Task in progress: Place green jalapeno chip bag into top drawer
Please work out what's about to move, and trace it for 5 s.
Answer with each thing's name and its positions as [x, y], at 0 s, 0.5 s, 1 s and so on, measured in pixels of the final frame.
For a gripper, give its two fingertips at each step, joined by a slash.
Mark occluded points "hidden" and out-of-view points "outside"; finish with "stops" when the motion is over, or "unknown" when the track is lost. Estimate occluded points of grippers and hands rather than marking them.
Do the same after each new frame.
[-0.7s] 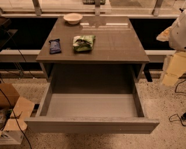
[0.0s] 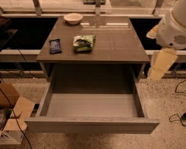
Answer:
green jalapeno chip bag: [83, 43] [83, 43] [83, 43] [83, 43] [83, 43] [83, 43] [83, 43] [83, 43] [83, 44] [85, 41] [86, 39]
robot gripper with yellow fingers: [151, 82]/[147, 36] [134, 69]/[134, 29] [125, 61]/[127, 23] [118, 56]/[123, 22] [104, 56]/[111, 25] [89, 54]/[96, 27] [82, 53]/[88, 28] [79, 52]/[85, 32] [81, 50]/[84, 39] [83, 45]/[85, 41] [86, 42]/[87, 39]

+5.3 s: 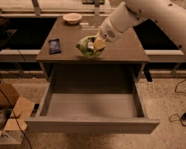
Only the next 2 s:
green jalapeno chip bag: [91, 47] [97, 74] [102, 99] [101, 104] [103, 106]
robot gripper with yellow fingers: [93, 50]/[93, 46] [100, 77]/[99, 72] [103, 102]/[102, 98] [102, 107]/[101, 103] [105, 108]/[104, 103]

